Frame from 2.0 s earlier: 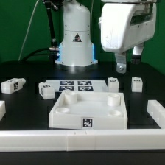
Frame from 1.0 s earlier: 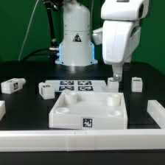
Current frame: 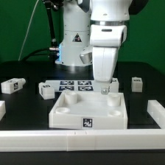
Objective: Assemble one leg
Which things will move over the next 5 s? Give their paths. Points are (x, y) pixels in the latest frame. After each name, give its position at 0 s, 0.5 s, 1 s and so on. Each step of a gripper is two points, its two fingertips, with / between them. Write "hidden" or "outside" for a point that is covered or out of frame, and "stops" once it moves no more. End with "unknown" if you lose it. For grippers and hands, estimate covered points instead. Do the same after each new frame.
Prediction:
white square tabletop: (89, 110) (89, 110) (89, 110) (87, 111) (82, 111) (86, 113) (96, 115) (108, 117) (115, 118) (122, 119) (125, 119)
gripper: (107, 91)/(109, 83) (98, 102)/(102, 92) (91, 104)/(96, 94) (93, 100)/(95, 98) (94, 99)/(95, 98) (92, 100)/(92, 99) (92, 101)/(92, 100) (101, 103)/(101, 102) (113, 105)/(113, 104) (117, 106)/(116, 103) (118, 110)/(114, 100)

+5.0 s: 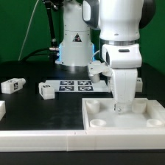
gripper: (118, 110)/(114, 100) (118, 109)/(114, 98) (118, 91)/(118, 82) (115, 90)/(127, 83) (122, 84)/(144, 81) (126, 82)/(150, 82) (128, 82)/(151, 82) (126, 81)/(149, 80) (125, 78)/(146, 78) (129, 80)/(150, 80) (124, 82)/(145, 83)

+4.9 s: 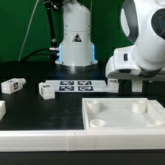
white table leg: (137, 84) (137, 84) (137, 84) (138, 84) (137, 78) (137, 68) (134, 71) (134, 69) (136, 68) (133, 67) (131, 67)
gripper: (125, 82)/(146, 83) (125, 83)/(145, 84) (130, 84)/(142, 84) (132, 84)/(141, 84) (131, 74)/(140, 74) (131, 67)/(141, 67) (129, 73)/(139, 72) (129, 70)/(139, 69) (130, 67)/(141, 66) (129, 67)/(140, 66) (124, 65)/(136, 64)

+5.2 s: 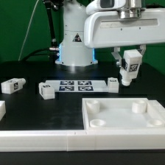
white table leg: (131, 67) (130, 70) (145, 78) (149, 82) (156, 90) (158, 100) (158, 103) (158, 105) stops
gripper: (124, 66)/(135, 65) (124, 69)/(135, 68) (135, 76)/(148, 75) (136, 77)/(149, 76) (147, 89)/(161, 87) (148, 98)/(161, 96) (150, 104)/(163, 102) (149, 104)/(162, 102) (148, 104)/(162, 102) (140, 105)/outside (142, 100)/outside

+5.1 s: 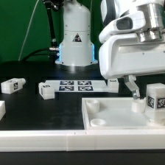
gripper: (142, 97)/outside (143, 99)/outside (145, 100)/outside (151, 98)/(164, 95) (150, 98)/outside (150, 97)/outside (158, 96)/outside (151, 94)/outside (146, 97)/outside (147, 100)/outside (147, 102)/outside

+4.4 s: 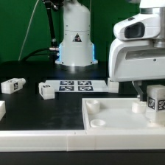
gripper: (147, 100)/outside (144, 102)/outside (152, 101)/outside (150, 101)/outside (149, 100)/(164, 103) (150, 100)/(160, 104) (152, 99)/(158, 104) (147, 96)/(164, 107) (144, 96)/outside (144, 100)/outside (142, 102)/outside

